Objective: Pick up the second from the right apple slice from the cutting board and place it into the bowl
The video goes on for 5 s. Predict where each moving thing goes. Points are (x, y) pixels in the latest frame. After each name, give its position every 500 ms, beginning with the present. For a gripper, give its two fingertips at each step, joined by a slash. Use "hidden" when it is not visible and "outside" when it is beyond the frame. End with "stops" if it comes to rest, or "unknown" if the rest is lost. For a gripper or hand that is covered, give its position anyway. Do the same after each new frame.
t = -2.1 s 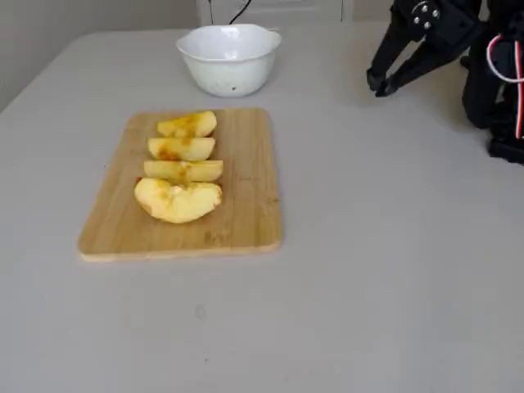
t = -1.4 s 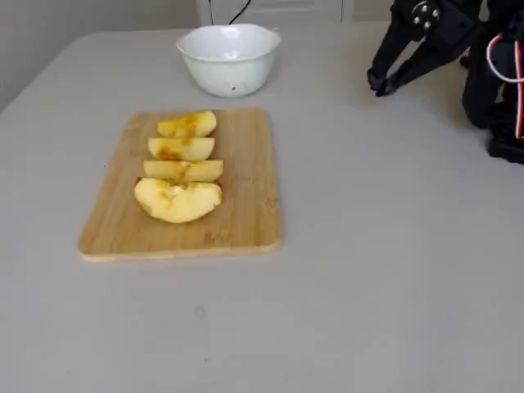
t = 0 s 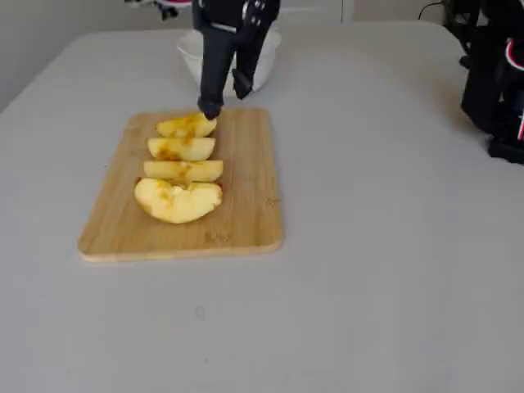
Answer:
apple slice: (181, 149) (181, 149) (181, 149) (182, 147) (182, 146) hidden hidden (221, 65) (209, 64) stops
black robot gripper: (210, 116)/(241, 97) (192, 139)/(223, 119) (178, 159)/(208, 137) (176, 160)/(202, 138) (174, 158)/(198, 141) outside outside (192, 24)/(242, 38) (174, 7)/(232, 25) outside outside

